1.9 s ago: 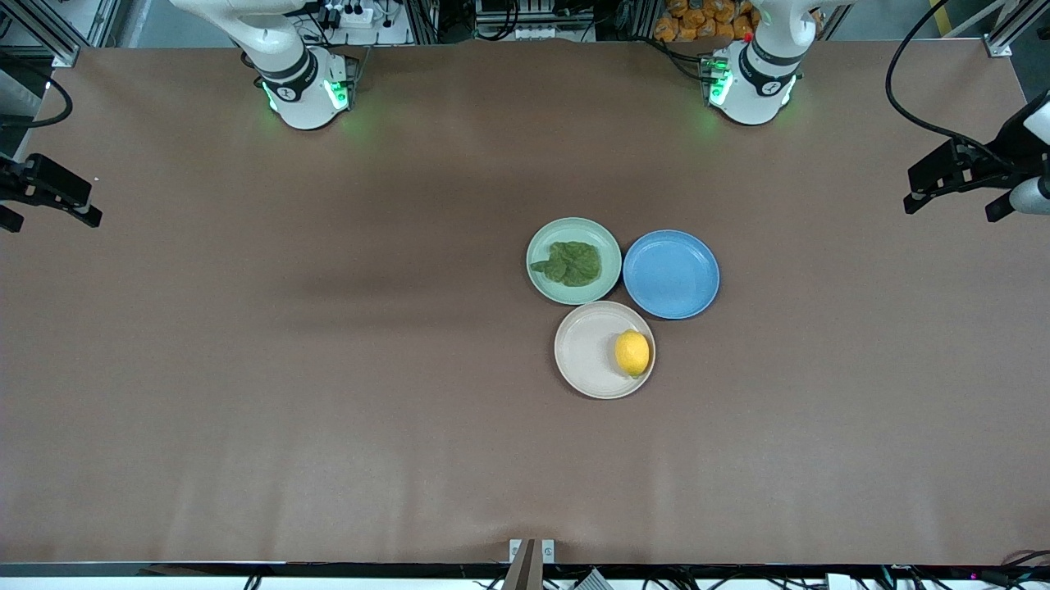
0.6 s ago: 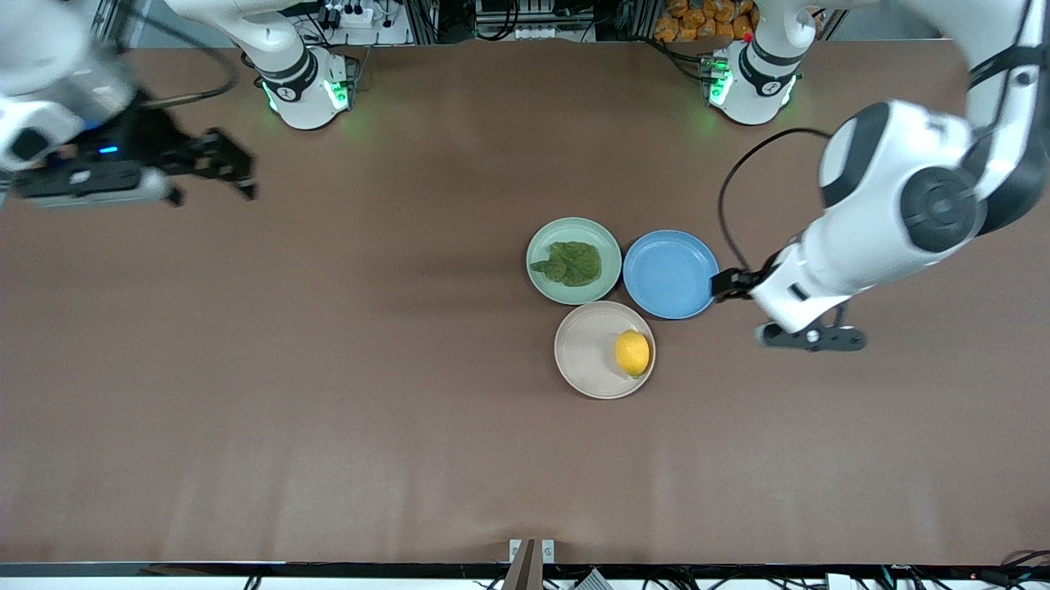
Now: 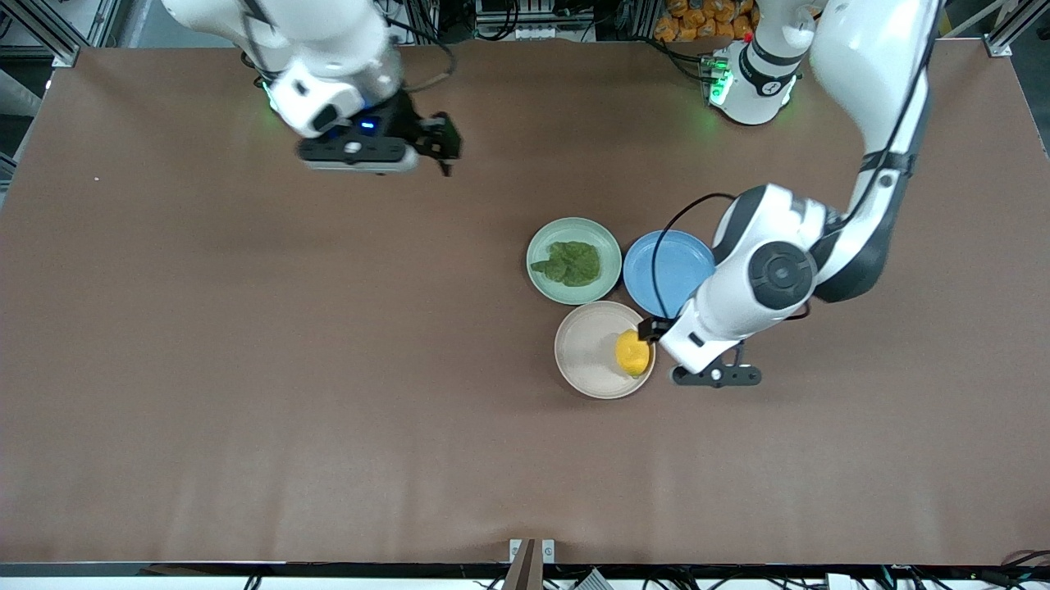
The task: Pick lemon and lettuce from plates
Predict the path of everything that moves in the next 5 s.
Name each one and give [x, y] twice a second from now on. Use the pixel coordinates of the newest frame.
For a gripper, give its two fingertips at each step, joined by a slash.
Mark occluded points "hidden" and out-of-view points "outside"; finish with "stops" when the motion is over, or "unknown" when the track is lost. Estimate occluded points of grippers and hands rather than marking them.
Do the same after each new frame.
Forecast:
yellow lemon: [632, 352] hidden hidden hidden hidden hidden hidden hidden [721, 330] [756, 323] [804, 325]
green lettuce leaf: [568, 264] [568, 264] [568, 264] [568, 264] [568, 264] [562, 263] [531, 261] [500, 259] [323, 263] [224, 277] [263, 304]
robot's left gripper: [649, 340]/[699, 340] [616, 358]/[662, 357] [607, 354]/[652, 353] [607, 354]/[651, 353] [609, 355]/[653, 355] [614, 356]/[645, 355] [620, 367]/[651, 365] [658, 356]/[690, 352] [703, 330]/[735, 325] [739, 323]/[771, 321] [792, 325]/[826, 326]
robot's right gripper: [384, 169]/[445, 171] [497, 194]/[547, 201] [531, 235]/[573, 240] [537, 260]/[574, 264] [538, 264]/[570, 270] [554, 269]/[565, 271] [561, 272]/[562, 272] [506, 258]/[507, 258] [292, 269]/[294, 269] [204, 287]/[205, 287] [234, 311]/[250, 312]

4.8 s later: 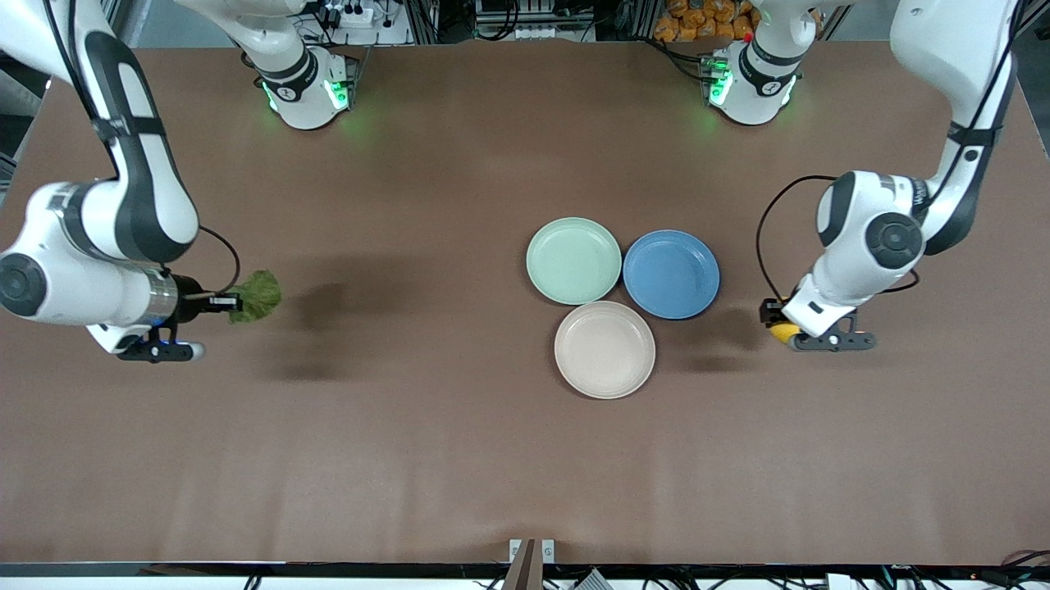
yellow lemon: [787, 326] [834, 323] [821, 316] [796, 311] [780, 310] hidden [787, 311] stops
green lettuce leaf: [253, 297] [281, 316] stops
robot's left gripper: [771, 325]/[803, 324] [820, 321]/[855, 322] [814, 312]/[847, 314] [782, 311]/[814, 313] [767, 324]/[812, 322] [743, 321]/[788, 315] [753, 276]/[800, 268] [778, 270]/[831, 259] [823, 230]/[887, 226] [842, 215]/[910, 216] [853, 212]/[927, 215]
robot's right gripper: [233, 305]/[238, 305] [219, 316]/[256, 316] [166, 306]/[217, 306] [92, 255]/[150, 255] [25, 210]/[93, 211] [30, 200]/[98, 206] [23, 192]/[96, 195] [23, 192]/[101, 195] [34, 196]/[103, 197] stops

